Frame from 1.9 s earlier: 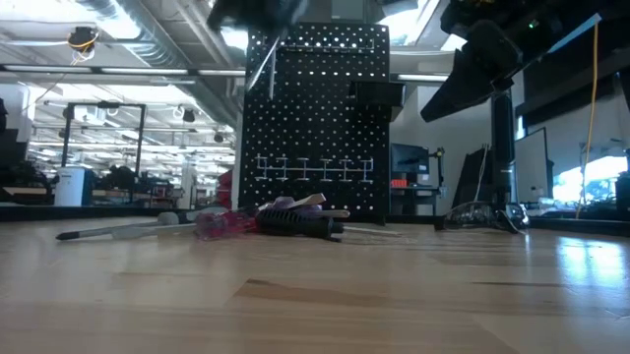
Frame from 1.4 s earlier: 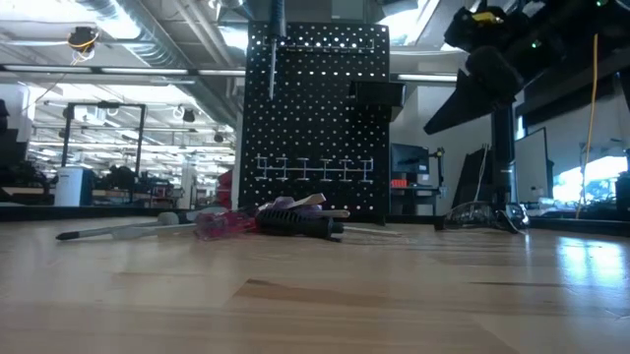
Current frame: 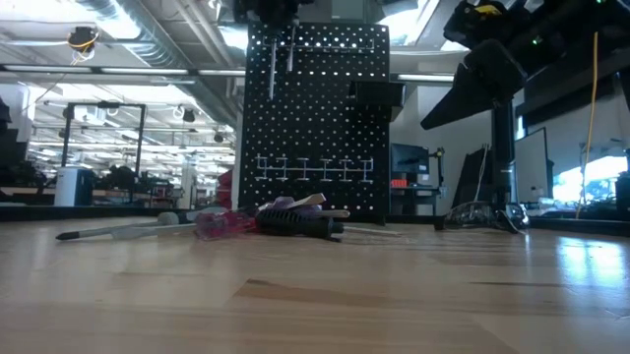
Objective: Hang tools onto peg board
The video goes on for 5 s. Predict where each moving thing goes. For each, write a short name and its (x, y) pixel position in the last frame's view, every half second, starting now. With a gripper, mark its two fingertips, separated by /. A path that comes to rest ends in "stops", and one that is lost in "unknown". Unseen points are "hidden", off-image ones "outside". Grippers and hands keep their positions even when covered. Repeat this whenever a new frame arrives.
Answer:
robot's left gripper: (292, 15)/(298, 14) (291, 30)/(297, 29) (291, 34)/(297, 33) (287, 34)/(298, 33) (283, 22)/(295, 20) outside outside outside (327, 3)/(337, 6) (312, 8)/(323, 12) outside

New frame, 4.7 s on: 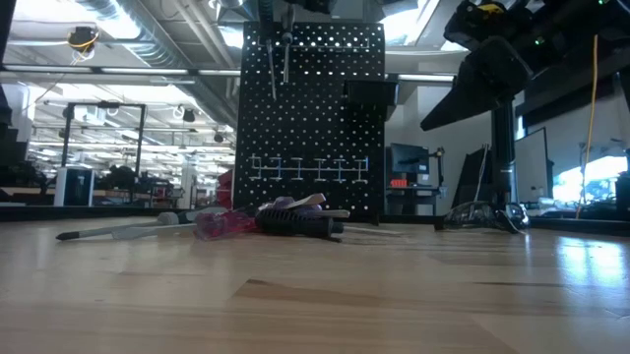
grey-handled screwdriver: (179, 218) (179, 218) (179, 218) (179, 218) (179, 218) (179, 218) (180, 218) (184, 218) (193, 202) (224, 129) (281, 46)
blue and clear screwdriver: (293, 207) (293, 207) (293, 207) (293, 207) (293, 207) (293, 207) (293, 207) (309, 209) (412, 219) (425, 220) (425, 220)
black-handled screwdriver: (317, 226) (317, 226) (317, 226) (317, 226) (317, 226) (317, 226) (317, 226) (324, 227) (366, 229) stops
red and clear flathead screwdriver: (197, 227) (197, 227) (197, 227) (197, 227) (197, 227) (197, 227) (197, 227) (200, 227) (219, 226) stops
red-handled screwdriver: (285, 214) (285, 214) (285, 214) (285, 214) (285, 214) (285, 214) (285, 214) (291, 214) (328, 210) stops
robot's left gripper: (310, 0)/(321, 5) outside outside (227, 69)/(236, 60) (161, 145)/(174, 138) (143, 203)/(155, 202) (135, 231)/(143, 235) (142, 236)/(143, 237) (144, 208)/(144, 208) (173, 155)/(173, 155) (301, 15)/(301, 15)
robot's right gripper: (423, 126)/(423, 127) (423, 126)/(423, 128) (421, 124)/(422, 126) (420, 122)/(421, 124) (420, 122)/(421, 124) (420, 122)/(421, 125) (421, 123)/(421, 125) (421, 123)/(421, 125) (421, 123)/(421, 125) (421, 123)/(421, 125) (397, 80)/(399, 90)

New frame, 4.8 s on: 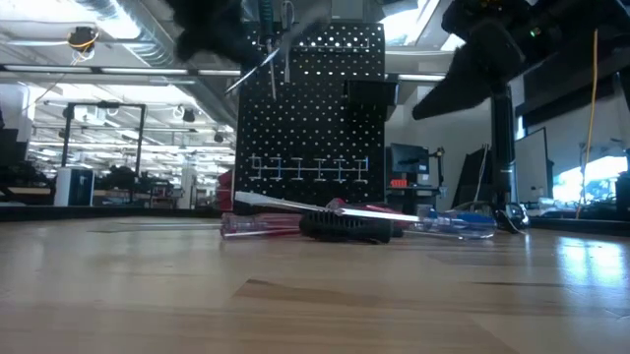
grey-handled screwdriver: (281, 46) hidden hidden hidden hidden hidden hidden (305, 22) (305, 26) (305, 32) (304, 37)
robot's left gripper: (263, 67)/(263, 67) outside outside outside outside outside (219, 61)/(221, 53) (220, 62)/(222, 54) (223, 56)/(225, 47) stops
robot's right gripper: (414, 113)/(415, 117) (350, 0)/(353, 18) outside outside outside outside (301, 24)/(302, 24) (300, 50)/(301, 50) (301, 59)/(302, 60) (301, 70)/(302, 71) (301, 76)/(302, 76)

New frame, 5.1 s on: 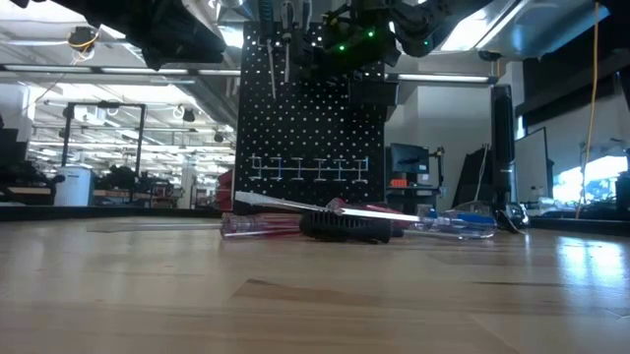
robot's left gripper: (223, 57)/(224, 47) (223, 57)/(224, 47) (222, 56)/(223, 47) (222, 55)/(223, 46) (222, 55)/(223, 46) (220, 61)/(222, 51) (221, 59)/(223, 49) (228, 77)/(230, 69) (231, 77)/(233, 69) stops
robot's right gripper: (301, 78)/(302, 78) (301, 79)/(302, 80) (299, 78)/(310, 82) (304, 74)/(315, 78) (314, 48)/(324, 52) (340, 38)/(344, 42) (393, 116)/(387, 118) (431, 160)/(419, 165) (437, 213)/(421, 214) (415, 216)/(403, 214) (415, 227)/(404, 223)

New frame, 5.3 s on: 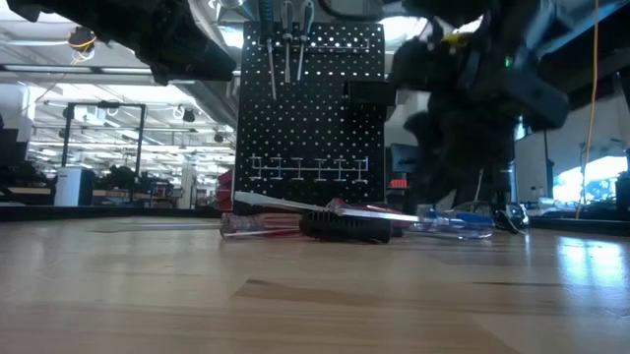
blue and clear screwdriver: (423, 220) (423, 220) (436, 221) (430, 215) (424, 208) (418, 202) (391, 174) (363, 146) (322, 107) (297, 88) (293, 88)
robot's left gripper: (232, 75)/(235, 67) (232, 76)/(234, 68) (230, 79)/(233, 71) (231, 79)/(232, 70) (231, 78)/(233, 69) (231, 78)/(233, 69) (246, 71)/(248, 63) (294, 68)/(298, 61) (327, 78)/(336, 62) (344, 94)/(353, 81) (349, 85)/(354, 79)
robot's right gripper: (427, 201)/(415, 199) (469, 209)/(455, 205) (496, 215)/(481, 209) (510, 240)/(488, 229) (492, 238)/(479, 231) (474, 195)/(463, 191) (468, 174)/(457, 172) (428, 114)/(420, 115) (386, 90)/(381, 92) (362, 69)/(359, 72) (363, 70)/(359, 74)

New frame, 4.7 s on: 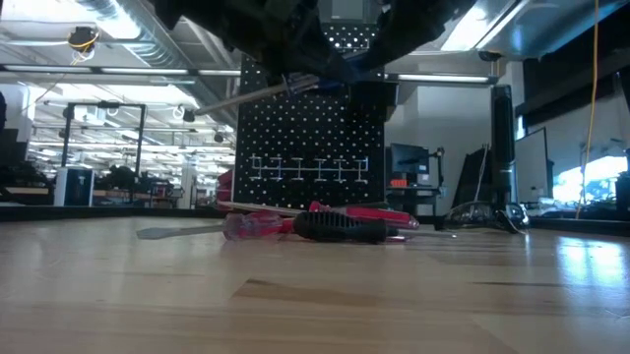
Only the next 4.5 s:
blue and clear screwdriver: (293, 87) (293, 89) (260, 19) (263, 12) (262, 8) (269, 13) (298, 19) (285, 40) (268, 61) (251, 82)
robot's left gripper: (345, 92)/(353, 81) (348, 80)/(352, 73) outside outside outside outside outside outside (274, 10)/(284, 7) (251, 54)/(261, 51)
robot's right gripper: (363, 68)/(360, 72) (364, 72)/(361, 77) (386, 42)/(381, 52) outside/(318, 3) outside (269, 2)/(270, 4) (296, 20)/(297, 20) (346, 39)/(352, 38) (426, 100)/(431, 99) (435, 127)/(439, 124)

